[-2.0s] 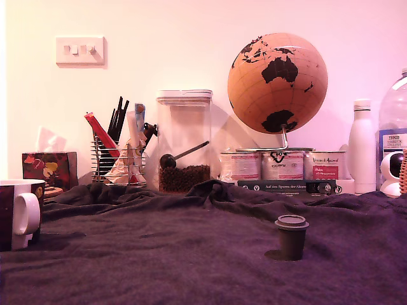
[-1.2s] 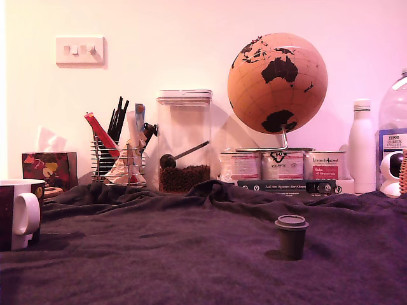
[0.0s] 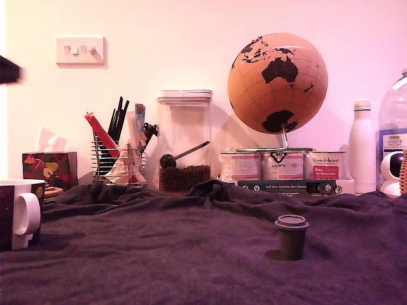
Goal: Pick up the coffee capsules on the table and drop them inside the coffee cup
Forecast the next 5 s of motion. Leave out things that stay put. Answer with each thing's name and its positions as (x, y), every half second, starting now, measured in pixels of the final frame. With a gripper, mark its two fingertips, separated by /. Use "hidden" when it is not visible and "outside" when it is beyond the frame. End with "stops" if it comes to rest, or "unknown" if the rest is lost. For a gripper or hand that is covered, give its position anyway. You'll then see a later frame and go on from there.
black robot gripper: (20, 75)/(17, 72) (72, 78)/(70, 75) (127, 121)/(123, 118) (135, 151)/(131, 148) (160, 165)/(156, 162) (179, 173)/(175, 170) (209, 187)/(205, 184) (239, 203)/(227, 199) (265, 221)/(234, 216) (289, 235)/(241, 229) (303, 236)/(253, 231)

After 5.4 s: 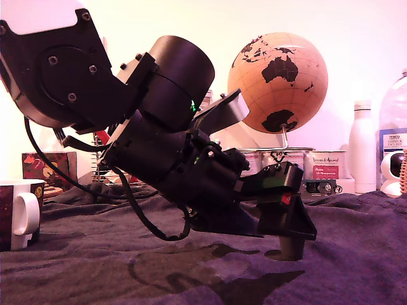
dark coffee capsule: (292, 237) (292, 237) (292, 237) (292, 237) (297, 232) (280, 213) (258, 191) (236, 169) (208, 150) (158, 146) (110, 145)
black robot gripper: (315, 236)/(263, 233) (314, 239)/(270, 236) (313, 242)/(279, 239) (309, 244)/(289, 241) (310, 240)/(296, 237) (292, 221)/(279, 219) (268, 200)/(256, 197) (244, 178)/(233, 176) (215, 159)/(205, 158) (163, 156)/(155, 154) (115, 156)/(108, 154)

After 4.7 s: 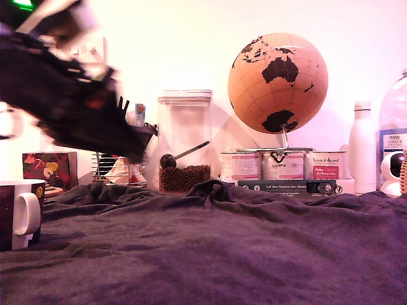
dark coffee capsule: (137, 144) (92, 146) (46, 147) (4, 149) (1, 149) hidden hidden hidden hidden hidden hidden
black robot gripper: (142, 155)/(135, 153) (97, 157)/(90, 155) (52, 158)/(45, 156) (10, 159)/(4, 158) (12, 173)/(7, 171) (22, 191)/(16, 189) (25, 189)/(18, 186) (28, 181)/(16, 187) (25, 160)/(9, 163) (19, 116)/(3, 117) (17, 93)/(2, 94)

